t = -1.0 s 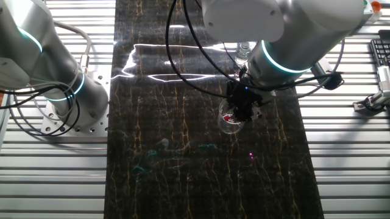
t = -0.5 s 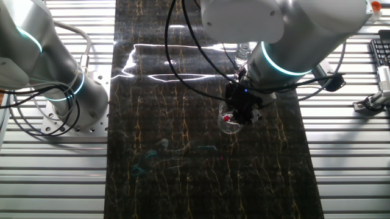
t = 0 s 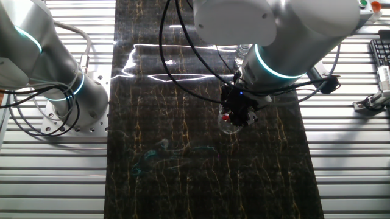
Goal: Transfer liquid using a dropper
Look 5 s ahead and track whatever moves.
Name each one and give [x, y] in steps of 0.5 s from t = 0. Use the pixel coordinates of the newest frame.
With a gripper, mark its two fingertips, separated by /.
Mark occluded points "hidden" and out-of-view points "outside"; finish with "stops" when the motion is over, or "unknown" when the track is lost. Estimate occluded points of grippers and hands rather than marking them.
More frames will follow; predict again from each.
glass dropper with red bulb: [227, 119] [226, 119] [226, 119] [224, 120] [224, 120] [225, 119] [226, 117] [228, 111] [231, 104] [236, 91] [242, 80]
gripper: [224, 115]/[228, 121] [224, 115]/[227, 121] [224, 115]/[227, 121] [226, 118]/[226, 118] [226, 117]/[226, 118] [227, 117]/[227, 118] [230, 114]/[230, 115] [233, 106]/[233, 107] [237, 96]/[238, 97] [242, 86]/[242, 86] [250, 72]/[250, 72]

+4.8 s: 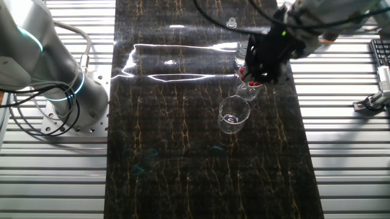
glass dropper with red bulb: [240, 83] [244, 75] [247, 69] [248, 76] [247, 81] stops
gripper: [248, 74]/[248, 74] [251, 65]/[252, 66] [254, 66]/[254, 67] [254, 75]/[254, 76] [252, 79]/[252, 79] [250, 80]/[250, 80] [249, 80]/[249, 81] [248, 77]/[250, 83] [248, 73]/[251, 78] [248, 65]/[251, 71] [247, 60]/[250, 66]

